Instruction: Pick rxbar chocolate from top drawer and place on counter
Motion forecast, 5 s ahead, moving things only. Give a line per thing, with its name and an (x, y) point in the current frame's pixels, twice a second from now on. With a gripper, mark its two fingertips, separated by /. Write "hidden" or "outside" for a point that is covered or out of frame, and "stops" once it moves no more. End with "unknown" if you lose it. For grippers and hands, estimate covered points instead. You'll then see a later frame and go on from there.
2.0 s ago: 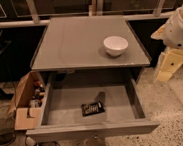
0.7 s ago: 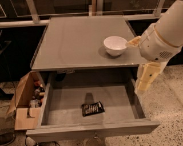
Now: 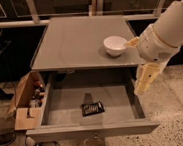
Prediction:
robot gripper with yellow fingers: (138, 94)/(124, 45) (130, 99)/(115, 52) (127, 100)/(112, 54) (122, 103)/(112, 58) (113, 105)/(108, 63) (111, 105)/(106, 65) (102, 109)/(100, 70) (100, 113)/(97, 76) (98, 115)/(96, 79) (97, 116)/(94, 81) (95, 117)/(93, 84)

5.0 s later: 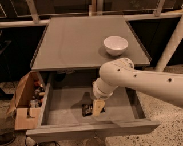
black chocolate RXBAR: (93, 109) (93, 109) (93, 109) (93, 109) (93, 109) (93, 109) (93, 109) (93, 108) (94, 106) (94, 106) (95, 104)
robot gripper with yellow fingers: (95, 117)/(93, 84) (95, 117)/(93, 84) (93, 119)/(92, 87) (92, 118)/(92, 88) (92, 117)/(92, 88) (92, 118)/(92, 90) (91, 120)/(92, 92) (91, 116)/(91, 98) (90, 111)/(91, 103) (91, 111)/(91, 102) (91, 109)/(92, 100)

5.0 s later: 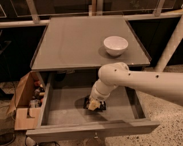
black chocolate RXBAR: (95, 104) (97, 101) (96, 100) (95, 99) (95, 96) (93, 79) (92, 71) (90, 68) (86, 58) (85, 55) (85, 55)
robot gripper with yellow fingers: (91, 109)/(92, 100) (93, 106)/(94, 97) (91, 106)/(92, 96) (90, 105)/(91, 95) (90, 102)/(90, 92) (87, 86)/(87, 76) (85, 78)/(86, 68) (84, 75)/(84, 64) (81, 64)/(81, 54) (81, 60)/(81, 52) (81, 60)/(81, 52)

